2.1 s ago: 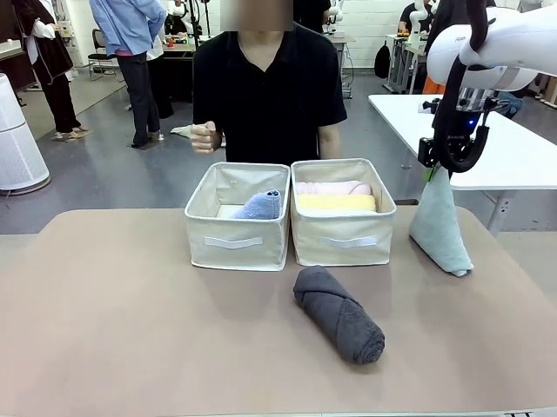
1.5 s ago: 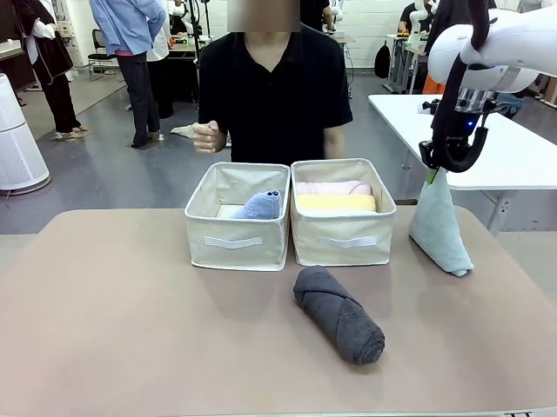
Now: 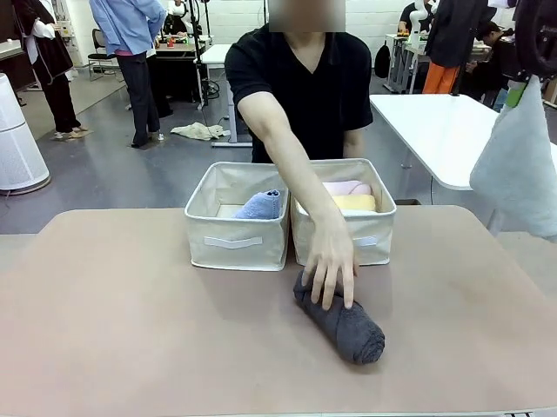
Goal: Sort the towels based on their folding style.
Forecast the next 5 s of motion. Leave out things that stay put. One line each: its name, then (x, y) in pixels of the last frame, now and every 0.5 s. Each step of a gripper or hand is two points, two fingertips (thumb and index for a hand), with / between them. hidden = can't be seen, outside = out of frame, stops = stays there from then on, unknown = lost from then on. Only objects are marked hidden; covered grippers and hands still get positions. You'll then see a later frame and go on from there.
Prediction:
mint triangle-folded towel: (521, 169) (514, 174) (497, 180) hidden hidden (504, 174) (486, 174) (477, 169) (409, 152) (326, 150) (330, 151)
dark gray rolled towel: (339, 315) (339, 317) (372, 224) (345, 175) (341, 182) (338, 188) stops
human hand on the left: (357, 275)/(348, 307) (346, 295)/(335, 328) (373, 201)/(356, 240) (336, 160)/(351, 178) (335, 169)/(350, 188) (335, 177)/(350, 196) (325, 170)/(338, 186) (284, 136)/(277, 142) outside outside outside
robot's right gripper: (520, 106)/(512, 106) (519, 115)/(513, 114) (497, 123)/(492, 122) outside outside (496, 113)/(490, 113) (485, 115)/(479, 115) (481, 112)/(476, 112) (410, 91)/(405, 93) (307, 95)/(303, 98) (308, 95)/(305, 98)

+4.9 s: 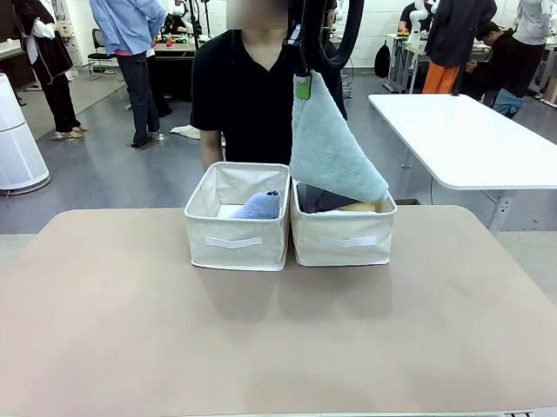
mint triangle-folded towel: (330, 151) (315, 146) (253, 133) (249, 141) (252, 144) (249, 152) (240, 155) (235, 155) (238, 160) (239, 172) (237, 182)
robot's right gripper: (308, 96)/(305, 98) (301, 92)/(298, 94) (235, 84)/(233, 87) (234, 93)/(232, 96) (232, 94)/(230, 98) (229, 123)/(228, 127) (218, 116)/(218, 120) (212, 116)/(211, 120) (218, 122)/(217, 126) (222, 138)/(222, 142) (224, 152)/(223, 156)

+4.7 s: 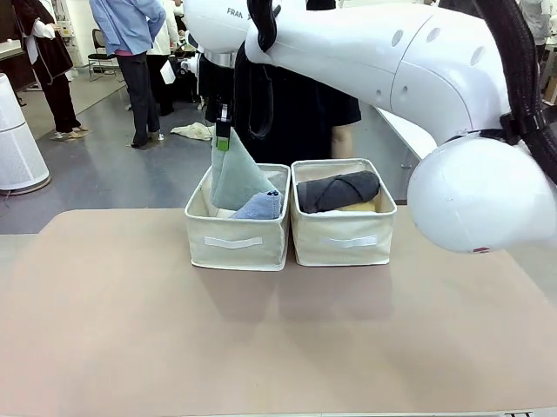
mint triangle-folded towel: (238, 178) (236, 185) (235, 192) (235, 195) (235, 197) (235, 199) (235, 200) (235, 201) (234, 201) (232, 200) (230, 198)
robot's right gripper: (223, 146)/(222, 149) (224, 155)/(223, 159) (222, 166)/(221, 169) (224, 173)/(223, 176) (225, 177)/(224, 180) (226, 182)/(225, 185) (226, 186)/(226, 189) (225, 190)/(224, 194) (223, 182)/(221, 195) (223, 177)/(221, 193) (224, 172)/(221, 190)

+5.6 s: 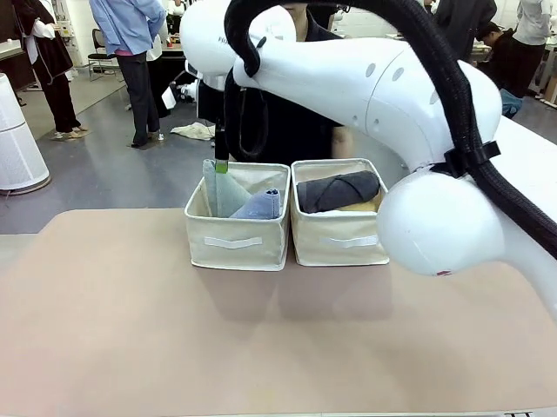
robot's right gripper: (224, 155)/(221, 174) (239, 130)/(233, 147) (261, 104)/(248, 120) (284, 100)/(265, 111) (336, 118)/(313, 130) (412, 170)/(400, 194) (407, 163)/(395, 186) (414, 155)/(402, 176) (513, 97)/(527, 102) (555, 133)/outside (555, 136)/outside

